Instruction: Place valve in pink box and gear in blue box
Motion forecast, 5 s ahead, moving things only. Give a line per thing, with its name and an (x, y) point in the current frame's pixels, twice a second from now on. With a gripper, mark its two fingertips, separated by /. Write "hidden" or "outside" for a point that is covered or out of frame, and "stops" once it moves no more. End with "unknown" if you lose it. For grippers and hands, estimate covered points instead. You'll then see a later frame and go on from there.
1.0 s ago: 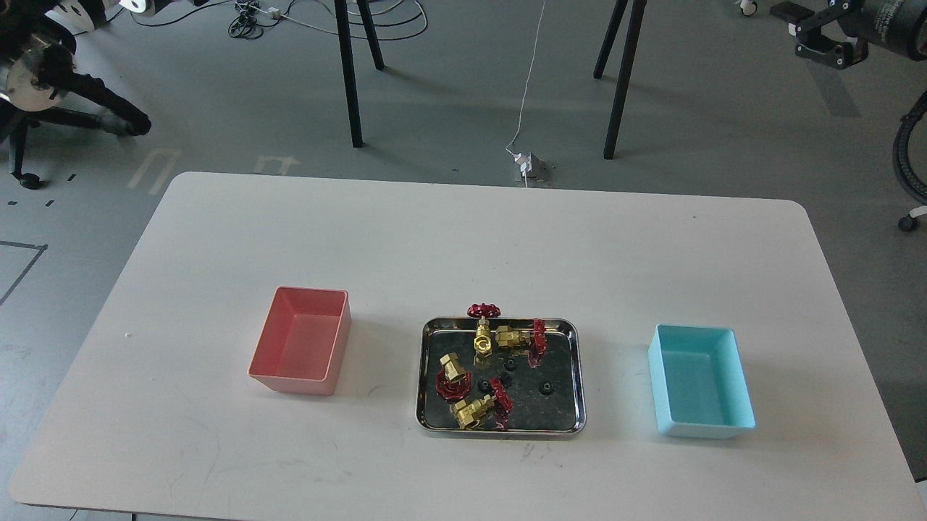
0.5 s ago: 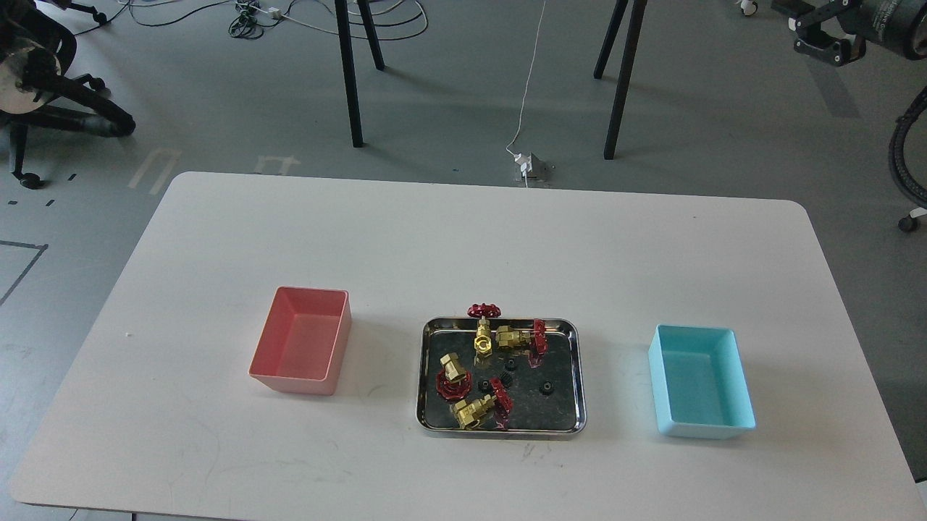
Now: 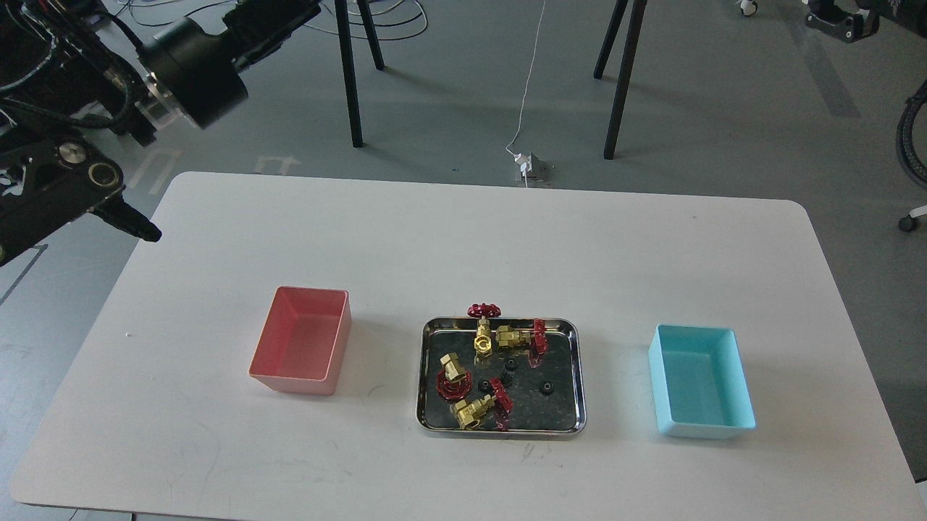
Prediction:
brass valve with red handwheel: (453, 378) (453, 378) (453, 378) (454, 378) (455, 377) (456, 376) (386, 316) (315, 315) (298, 339) (313, 349) (313, 349)
robot's left gripper: outside/(311, 18) (426, 311)/(396, 253) (469, 358)/(435, 312) (481, 386)/(446, 345) (473, 384)/(447, 355) (465, 371)/(461, 367) (420, 301)/(414, 296) (308, 300)/(301, 295) (307, 331)/(276, 311) (260, 226)/(211, 211) outside
robot's right gripper: outside outside outside outside outside outside outside outside outside outside (582, 167)/(630, 172)

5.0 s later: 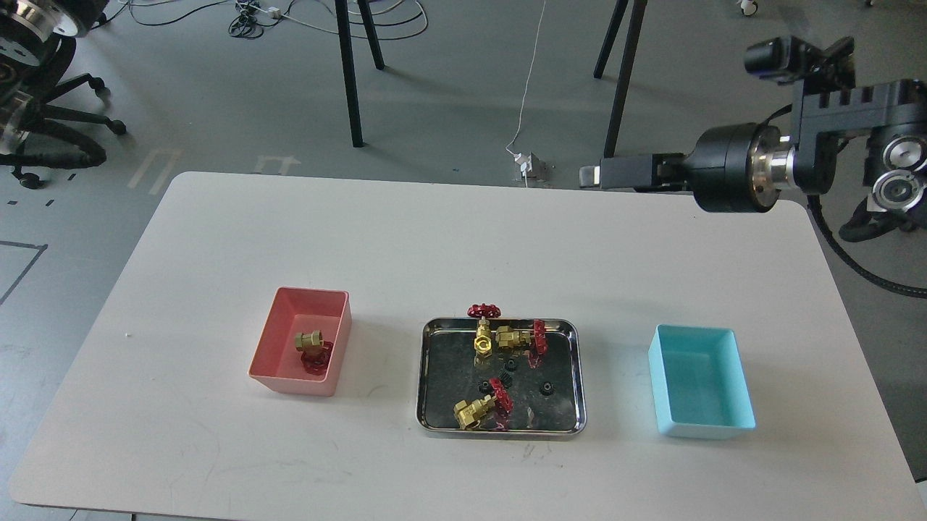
small black gear: (546, 388) (546, 388) (546, 388) (546, 388) hidden (537, 395) (532, 394) hidden hidden (688, 384) (688, 384)
robot's right gripper: (586, 152)/(633, 160) (551, 381)/(585, 340) (542, 405)/(568, 368) (524, 406)/(549, 371) (524, 409)/(543, 382) (531, 396)/(539, 384) (531, 388)/(534, 384) (545, 324)/(550, 320) (692, 354)/(700, 349) (671, 353)/(719, 333) (733, 27)/(754, 75)

